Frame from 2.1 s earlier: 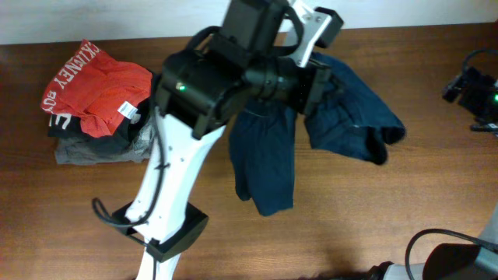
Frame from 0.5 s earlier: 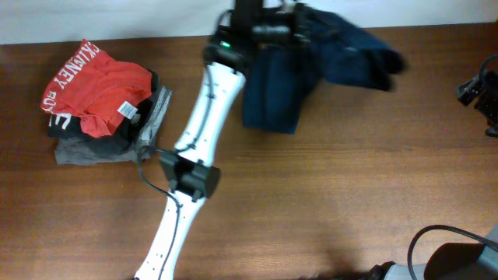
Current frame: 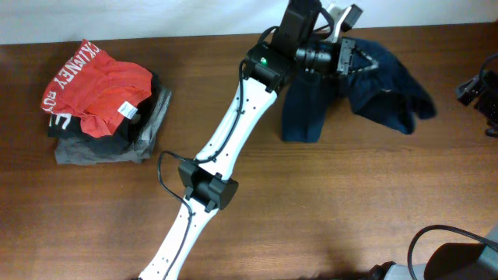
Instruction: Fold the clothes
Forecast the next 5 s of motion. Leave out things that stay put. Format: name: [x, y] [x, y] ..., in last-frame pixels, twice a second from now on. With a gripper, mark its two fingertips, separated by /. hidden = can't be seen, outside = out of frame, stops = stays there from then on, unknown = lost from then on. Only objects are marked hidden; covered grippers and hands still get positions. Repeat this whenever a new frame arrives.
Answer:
navy blue shorts: [350, 86] [288, 54] [266, 67] [289, 100] [289, 100] [289, 100] [290, 100] [290, 100] [319, 101] [354, 101] [375, 101]
robot's left gripper: [373, 62]/[373, 62] [293, 13]/[294, 13] [315, 58]/[317, 58] [286, 106]/[314, 110] [220, 45]/[259, 56] [200, 57]/[241, 68] [199, 56]/[240, 68] [198, 59]/[238, 71] [198, 60]/[238, 72] [198, 60]/[238, 72] [197, 56]/[237, 68]
robot's right gripper: [458, 89]/[490, 117] [458, 89]/[490, 116] [458, 89]/[490, 117] [457, 89]/[489, 116] [376, 101]/[411, 112] [352, 114]/[384, 118] [378, 132]/[379, 133] [352, 107]/[381, 112] [356, 111]/[385, 120] [380, 123]/[381, 123] [454, 76]/[454, 76]

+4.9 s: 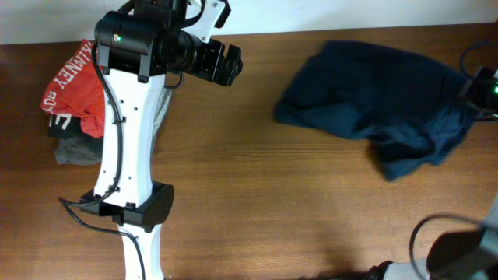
navy blue shorts: [383, 101] [344, 100] [289, 111] [254, 120] [254, 120] [258, 121] [348, 135] [389, 145] [389, 145] [386, 141] [326, 115]
robot's left gripper: [198, 56]/[238, 69] [167, 52]/[207, 60] [127, 49]/[172, 53] [172, 86]/[209, 93] [167, 121]/[203, 126] [188, 125]/[188, 125] [201, 90]/[207, 92] [266, 108]/[286, 119] [311, 115]/[331, 131] [327, 108]/[327, 108] [232, 34]/[241, 33]
robot's right gripper: [465, 89]/[465, 89] [339, 55]/[339, 55] [231, 105]/[247, 91] [340, 76]/[370, 80] [319, 105]/[344, 112] [318, 113]/[318, 113] [384, 94]/[400, 96] [391, 97]/[426, 107] [403, 96]/[435, 109] stops

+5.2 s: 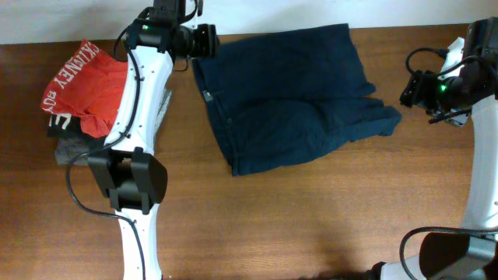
navy blue shorts: [288, 100] [288, 100] [288, 100] [288, 100] [282, 106] [276, 110] [269, 115] [263, 119] [263, 120] [268, 115] [265, 124]
robot's left gripper: [195, 47]/[218, 44] [215, 115]/[236, 115] [206, 163]/[227, 167] [237, 174]/[240, 175] [208, 132]/[208, 132] [203, 126]/[203, 126] [184, 146]/[184, 146] [178, 138]/[178, 138] [178, 138]/[178, 138] [177, 136]/[177, 136] [178, 133]/[178, 133]
robot's right gripper: [402, 98]/[433, 110] [387, 112]/[417, 124] [404, 117]/[435, 135] [396, 126]/[426, 144] [388, 128]/[417, 145] [349, 152]/[369, 163] [344, 149]/[364, 159] [340, 177]/[360, 189] [345, 155]/[345, 155] [380, 89]/[399, 95] [342, 172]/[361, 183]

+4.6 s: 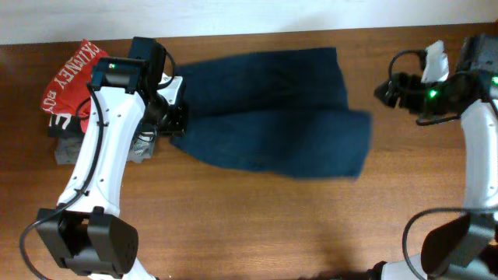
navy blue shorts: [269, 114] [265, 126] [265, 126] [266, 126] [266, 126] [266, 126] [273, 124] [281, 123] [282, 121] [272, 111] [262, 105]
robot's left gripper: [178, 134]/[178, 134] [178, 133]/[178, 133] [178, 132]/[179, 132] [178, 135]/[178, 135] [178, 132]/[178, 132] [178, 132]/[178, 132] [178, 139]/[178, 139] [189, 165]/[189, 165] [194, 147]/[194, 147] [190, 91]/[190, 91] [173, 81]/[173, 81]
robot's right gripper: [374, 97]/[400, 106] [336, 177]/[354, 188] [315, 212]/[325, 217] [325, 187]/[338, 192] [317, 211]/[338, 223] [321, 213]/[323, 214] [366, 158]/[366, 158] [395, 153]/[396, 153] [378, 98]/[378, 98] [341, 65]/[341, 65] [336, 78]/[337, 79]

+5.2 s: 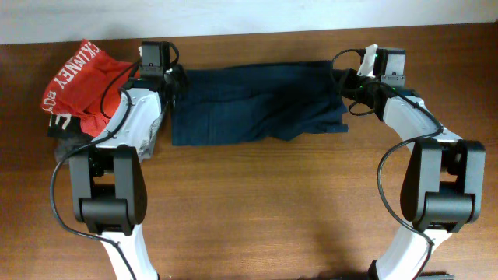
navy blue shorts: [257, 102] [256, 102] [263, 106] [281, 117] [286, 119] [291, 120] [317, 109] [317, 110] [317, 110] [316, 110] [296, 109]
robot's left gripper: [176, 81]/[176, 81] [174, 87]/[174, 87] [175, 90]/[175, 90] [168, 92]/[182, 86] [200, 115]/[214, 111] [212, 122]/[227, 121] [205, 123]/[222, 122] [203, 123]/[225, 122] [219, 111]/[220, 110] [264, 109]/[264, 109] [231, 99]/[231, 99]
robot's right gripper: [339, 80]/[340, 81] [334, 97]/[351, 104] [357, 132]/[358, 132] [381, 140]/[404, 150] [374, 90]/[392, 96] [348, 95]/[350, 96] [382, 53]/[382, 53] [374, 77]/[398, 86] [366, 90]/[366, 90] [357, 131]/[357, 131] [351, 162]/[351, 162]

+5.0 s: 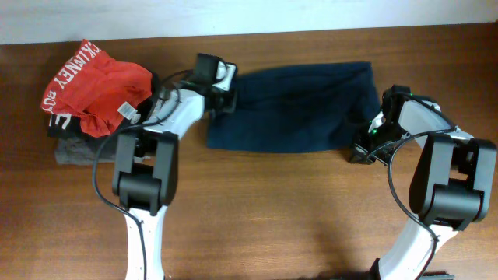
navy blue shorts: [296, 109] [282, 109] [285, 111] [286, 119] [285, 124] [285, 124] [291, 127] [294, 129] [288, 143] [223, 132] [257, 144]
robot's left gripper: [231, 99]/[231, 99] [239, 97]/[243, 98] [246, 132]/[251, 133] [232, 146]/[238, 147] [206, 120]/[226, 122] [175, 144]/[206, 134] [194, 136]/[218, 123] [229, 127]/[239, 122] [222, 141]/[222, 141] [184, 95]/[186, 96] [245, 113]/[247, 114]
robot's right gripper: [351, 162]/[351, 162] [352, 119]/[352, 119] [331, 124]/[331, 124] [368, 159]/[369, 159] [337, 114]/[337, 114] [314, 137]/[314, 137] [331, 150]/[331, 150] [334, 150]/[334, 150] [342, 155]/[342, 155] [354, 127]/[354, 127] [354, 127]/[355, 127]

